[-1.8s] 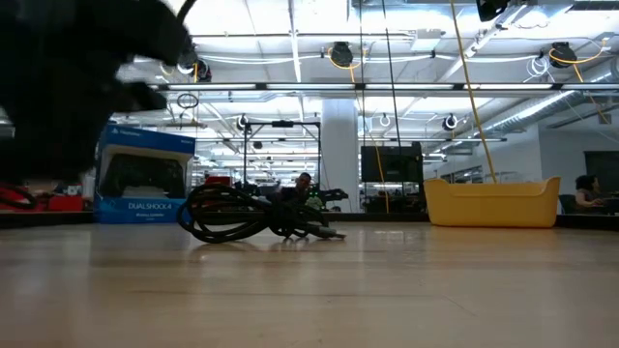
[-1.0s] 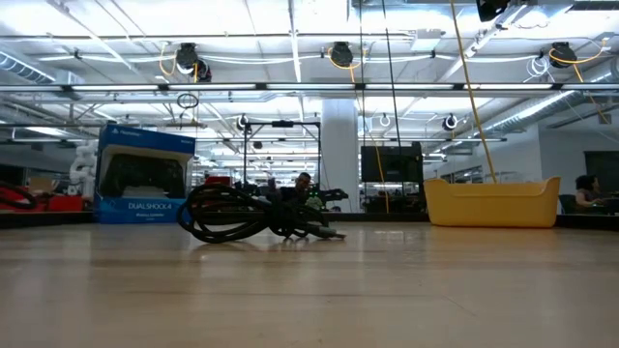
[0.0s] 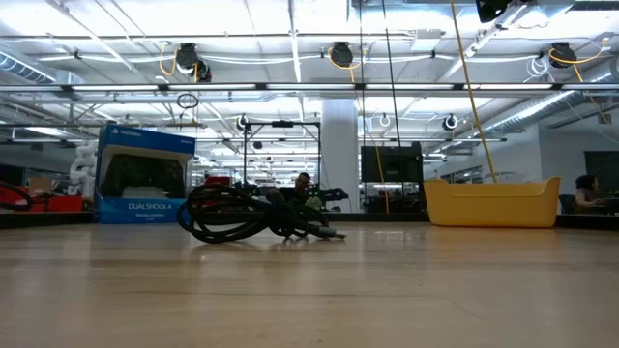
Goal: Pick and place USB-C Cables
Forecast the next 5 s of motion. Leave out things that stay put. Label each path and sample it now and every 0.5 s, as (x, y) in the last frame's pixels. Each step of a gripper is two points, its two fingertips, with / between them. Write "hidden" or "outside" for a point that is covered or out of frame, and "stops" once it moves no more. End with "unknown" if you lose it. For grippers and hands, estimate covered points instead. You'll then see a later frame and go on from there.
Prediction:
small coiled black USB-C cable: hidden hidden hidden (171, 4) (229, 3) (301, 3) (325, 5) (331, 6) (337, 8) stops

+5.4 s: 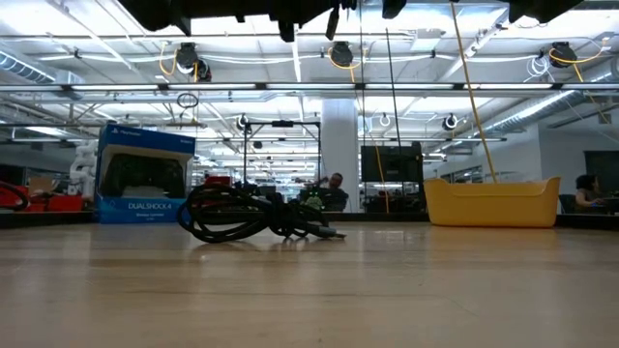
small coiled black USB-C cable: (341, 8) (341, 8) (346, 9) (369, 8) (399, 8) (442, 8) (481, 3) (490, 7) (487, 33) (486, 69) (484, 105)
robot's right gripper: outside outside outside outside outside outside outside outside (478, 24)/(477, 26) (482, 69)/(482, 70) (472, 105)/(472, 106)

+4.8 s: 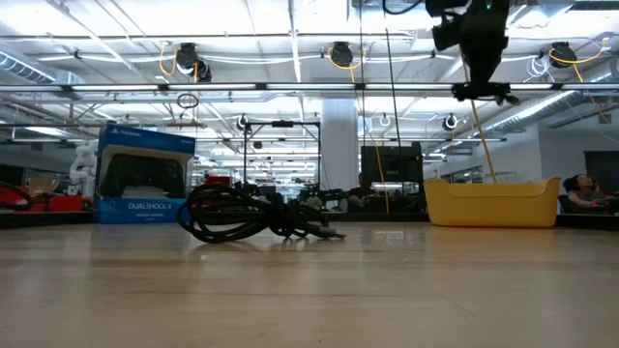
small coiled black USB-C cable: (483, 92) (485, 126) (488, 160) (490, 194) hidden hidden hidden hidden hidden hidden hidden
robot's right gripper: (475, 92)/(475, 92) (477, 131)/(478, 131) (478, 172)/(479, 172) (481, 198)/(482, 198) (481, 211)/(482, 210) (481, 211)/(484, 210) (481, 207)/(485, 206) (478, 196)/(483, 195) (489, 154)/(494, 155) (497, 101)/(502, 104) (492, 90)/(496, 93)

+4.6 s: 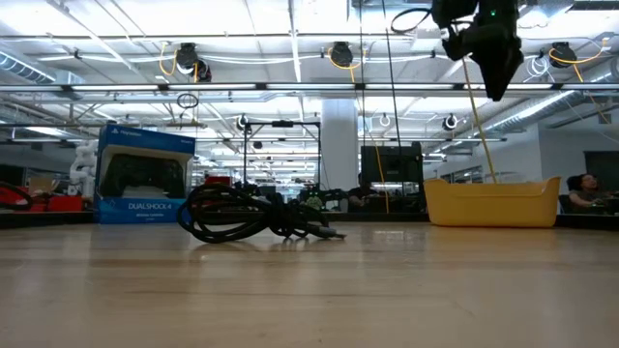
robot's right gripper: (495, 95)/(501, 98) (490, 87)/(494, 91) (496, 62)/(496, 67) outside outside outside outside outside outside stops

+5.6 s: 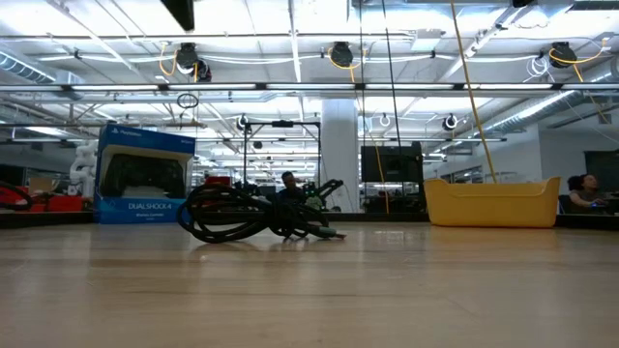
bundled black cable with grey plugs: (256, 215) (256, 215) (256, 215) (256, 215) (256, 215) (257, 214) (257, 214) (269, 174) (284, 117) hidden hidden
robot's left gripper: (190, 34)/(188, 32) (217, 115)/(215, 112) (235, 165)/(230, 163) (235, 206)/(229, 211) (239, 206)/(236, 207) (239, 206)/(236, 207) (237, 207)/(236, 208) (249, 186)/(249, 186) (250, 74)/(249, 73) outside outside

